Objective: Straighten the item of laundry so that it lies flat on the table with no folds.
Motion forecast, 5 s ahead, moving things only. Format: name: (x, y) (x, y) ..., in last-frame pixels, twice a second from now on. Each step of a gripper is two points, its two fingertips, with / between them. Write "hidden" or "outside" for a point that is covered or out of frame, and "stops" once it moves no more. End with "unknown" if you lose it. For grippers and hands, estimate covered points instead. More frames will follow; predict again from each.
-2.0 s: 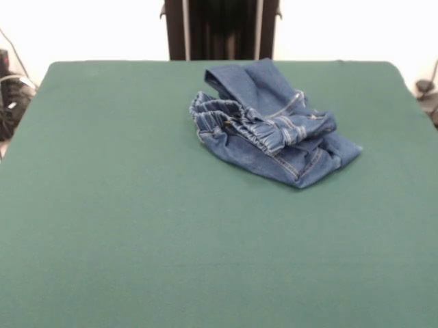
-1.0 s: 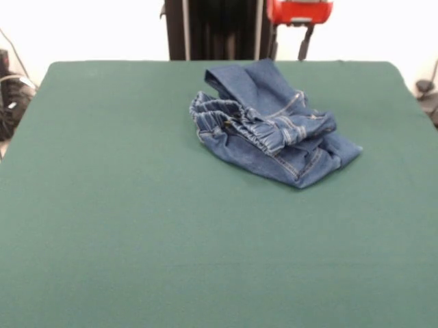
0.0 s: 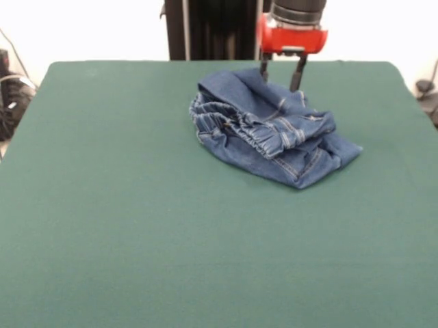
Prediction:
gripper: (293, 88)/(269, 87) (294, 86)/(270, 85) (301, 84)/(275, 83) (298, 99)/(272, 98) (286, 126)/(261, 126) (263, 132)/(238, 131) (245, 131)/(218, 130) (242, 129)/(216, 129) (261, 121)/(235, 123) (260, 122)/(235, 125) (259, 127)/(235, 131)

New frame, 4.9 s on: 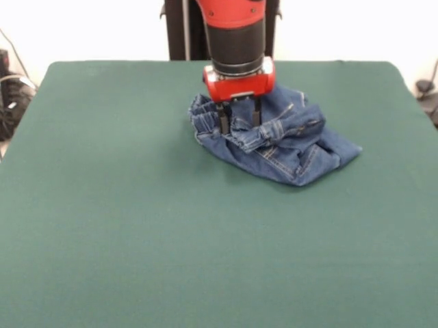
gripper: (258, 125)/(233, 129) (261, 138)/(238, 143) (269, 129)/(245, 134) (294, 81)/(270, 87) (288, 82)/(264, 87) (281, 83)/(257, 88) (278, 80)/(254, 85) (275, 76)/(249, 81) (255, 88)/(229, 91) (225, 100)/(200, 103) (216, 109)/(192, 112)

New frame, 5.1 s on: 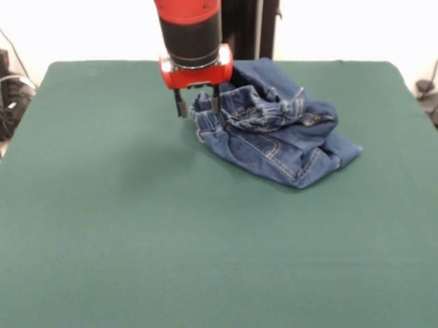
blue denim jeans: (272, 125) (272, 125) (274, 125) (274, 125) (274, 125) (273, 125) (274, 124) (275, 124) (276, 124) (279, 111) (281, 86)
gripper: (216, 110)/(192, 113) (227, 118)/(204, 123) (237, 116)/(214, 121) (241, 113)/(218, 119) (244, 104)/(220, 111) (252, 102)/(228, 109) (259, 106)/(237, 114) (250, 116)/(246, 117) (247, 117)/(247, 117) (232, 97)/(232, 97) (255, 22)/(255, 22)

